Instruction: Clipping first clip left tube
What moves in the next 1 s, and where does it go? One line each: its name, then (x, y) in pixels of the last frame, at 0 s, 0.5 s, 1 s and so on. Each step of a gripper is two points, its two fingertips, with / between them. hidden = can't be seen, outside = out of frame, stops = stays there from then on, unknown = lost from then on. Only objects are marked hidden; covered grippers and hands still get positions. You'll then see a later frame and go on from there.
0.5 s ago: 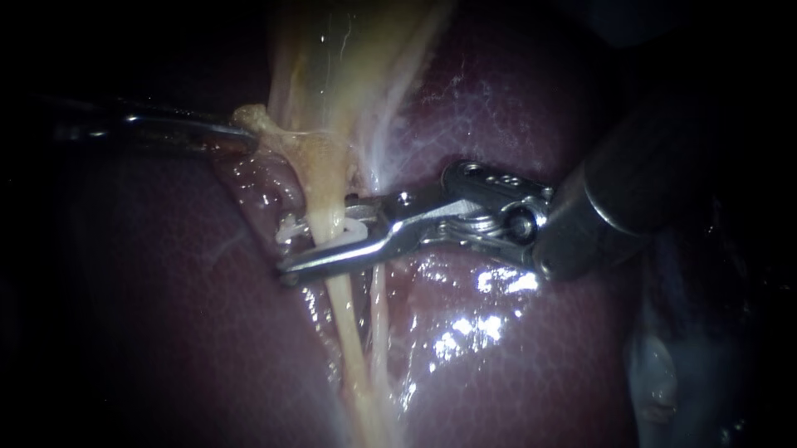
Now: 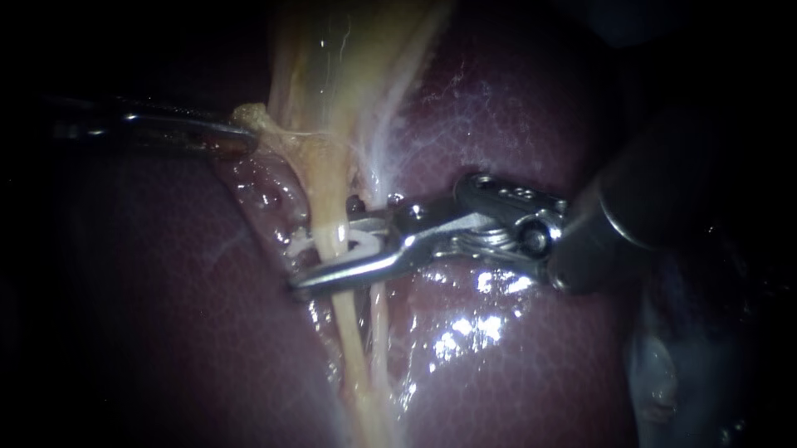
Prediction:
white surgical clip: (333, 254) (335, 334) (325, 371)
right gripper: (289, 290)/(294, 234) (297, 375)/(294, 316) (291, 409)/(284, 353)

